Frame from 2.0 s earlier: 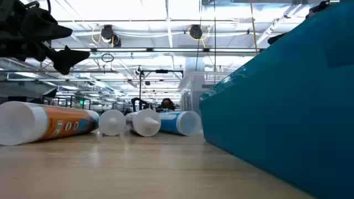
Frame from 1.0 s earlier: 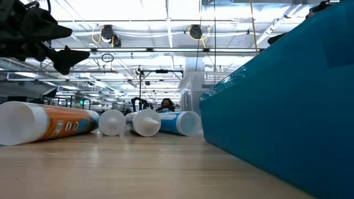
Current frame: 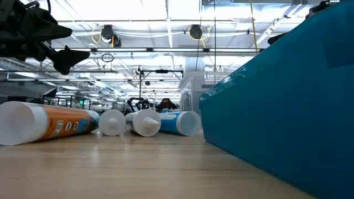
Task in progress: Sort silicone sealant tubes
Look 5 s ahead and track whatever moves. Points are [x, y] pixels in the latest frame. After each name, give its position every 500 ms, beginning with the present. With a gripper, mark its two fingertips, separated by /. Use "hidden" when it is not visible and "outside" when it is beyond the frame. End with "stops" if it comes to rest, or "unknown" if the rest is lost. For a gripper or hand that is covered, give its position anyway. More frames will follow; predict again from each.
robot's right gripper: [269, 52]/[268, 60] [269, 52]/[268, 60] [269, 52]/[268, 60] [269, 52]/[268, 60] [269, 52]/[268, 60] [269, 46]/[268, 56] [269, 43]/[268, 55] [291, 10]/[274, 28] outside outside/[174, 15] [152, 56]/[167, 66]

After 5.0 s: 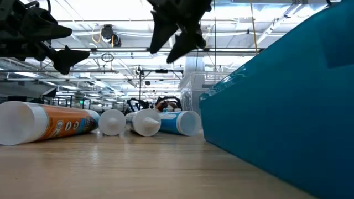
blue sealant tube: [175, 123] [175, 123] [175, 123] [176, 123] [174, 123] [172, 123] [166, 109] [163, 78] [174, 45] [191, 46] [212, 59]
orange sealant tube: [142, 122] [142, 122] [142, 122] [141, 122] [136, 122] [134, 122] [126, 122] [124, 122] [130, 122] [137, 122] [147, 122]
blue sealant tube: [112, 122] [112, 122] [113, 122] [112, 122] [103, 122] [97, 122] [88, 122] [88, 122] [94, 122] [99, 122] [101, 122]
orange sealant tube: [47, 123] [47, 123] [47, 123] [46, 123] [41, 123] [35, 123] [28, 123] [29, 123] [38, 123] [44, 123] [43, 123]
robot's right gripper: [152, 56]/[167, 66] [158, 108]/[174, 108] [170, 121]/[187, 117] [158, 138]/[175, 137] [156, 138]/[173, 137] [162, 134]/[175, 133] [162, 127]/[174, 126] [163, 77]/[174, 78] [169, 41]/[181, 39] [191, 57]/[202, 53] [209, 69]/[221, 68]

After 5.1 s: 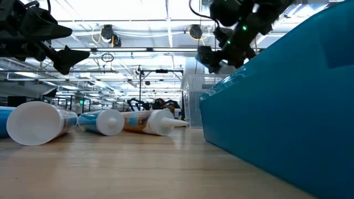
blue sealant tube: [216, 61] [223, 67] [214, 111] [212, 120] hidden hidden hidden hidden hidden hidden hidden
orange sealant tube: [149, 122] [155, 122] [162, 122] [170, 122] [178, 122] [184, 122] stops
robot's left gripper: [91, 54]/[74, 33] [91, 54]/[74, 34] [91, 54]/[74, 34] [91, 54]/[74, 34] [91, 54]/[74, 34] [91, 54]/[74, 34] [91, 54]/[74, 34] [91, 54]/[74, 34] [91, 52]/[75, 31] [92, 53]/[78, 34] [99, 55]/[96, 37]
robot's right gripper: [211, 72]/[222, 73] [212, 78]/[223, 80] [209, 77]/[224, 80] [203, 71]/[216, 75] [189, 59]/[200, 67] [179, 46]/[185, 57] [176, 39]/[181, 50] [176, 36]/[179, 44] [212, 39]/[208, 45] [255, 45]/[251, 50] [267, 48]/[262, 53]

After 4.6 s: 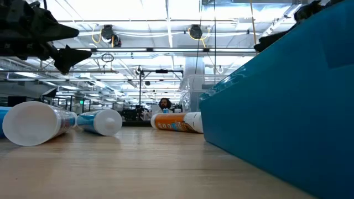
orange sealant tube: [186, 122] [186, 122] [186, 122] [186, 122] [183, 122] [177, 122] stops
robot's left gripper: [94, 53]/[82, 33] [104, 59]/[103, 45] [150, 79]/[147, 86] [175, 105]/[166, 118] [169, 122]/[158, 133] [148, 132]/[135, 133] [159, 132]/[151, 132] [162, 129]/[155, 134] [168, 127]/[164, 132] [168, 125]/[168, 131] [165, 126]/[163, 133]
robot's right gripper: [259, 45]/[255, 51] [268, 46]/[263, 51] [268, 45]/[263, 53] stops

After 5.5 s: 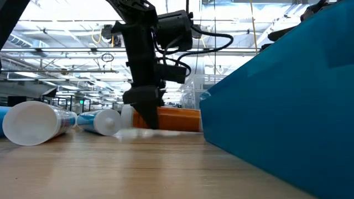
orange sealant tube: [171, 119] [174, 50] [164, 15] [173, 12] [181, 18] [184, 25] [185, 29] [201, 22] [237, 19] [269, 20] [280, 20]
robot's left gripper: [157, 120]/[153, 127] [163, 58]/[162, 58] [167, 24]/[164, 14] [176, 29]/[174, 16] [187, 37]/[185, 24] [187, 42]/[186, 31] [187, 44]/[186, 32] [182, 41]/[179, 19] [172, 43]/[173, 27] [168, 51]/[173, 39] [168, 54]/[173, 42]
robot's right gripper: [268, 47]/[263, 55] [266, 51]/[262, 59] [262, 43]/[261, 53] [237, 36]/[236, 47] [207, 10]/[204, 23] [178, 3]/[177, 22] [174, 7]/[173, 19] [185, 8]/[184, 20] outside outside/[218, 11] outside/[229, 23]

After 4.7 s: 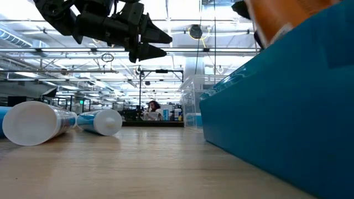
orange sealant tube: [282, 14] [279, 25] [274, 32] [265, 40] [262, 44] hidden hidden hidden hidden hidden hidden
orange sealant tube: [39, 123] [39, 123] [39, 123] [39, 123] [39, 123] [39, 123] [39, 123] [39, 123] [39, 123] [39, 123] [48, 122]
teal plastic bin: [290, 105] [290, 105] [289, 106] [289, 106] [289, 106] [274, 101] [264, 98] stops
robot's left gripper: [168, 53]/[173, 41] [168, 54]/[173, 42] [168, 55]/[172, 44] [167, 55]/[172, 45] [166, 59]/[171, 50] [166, 59]/[171, 50] [165, 63]/[169, 54] [111, 77]/[116, 73] [49, 90]/[64, 97] [39, 113]/[55, 119] [37, 132]/[52, 135]
robot's right gripper: outside/[226, 0] outside/[226, 34] outside/[224, 42] [223, 3]/[208, 45] [221, 11]/[206, 50] outside/[212, 36] [219, 30]/[212, 38] [216, 38]/[223, 31] [212, 48]/[214, 43] stops

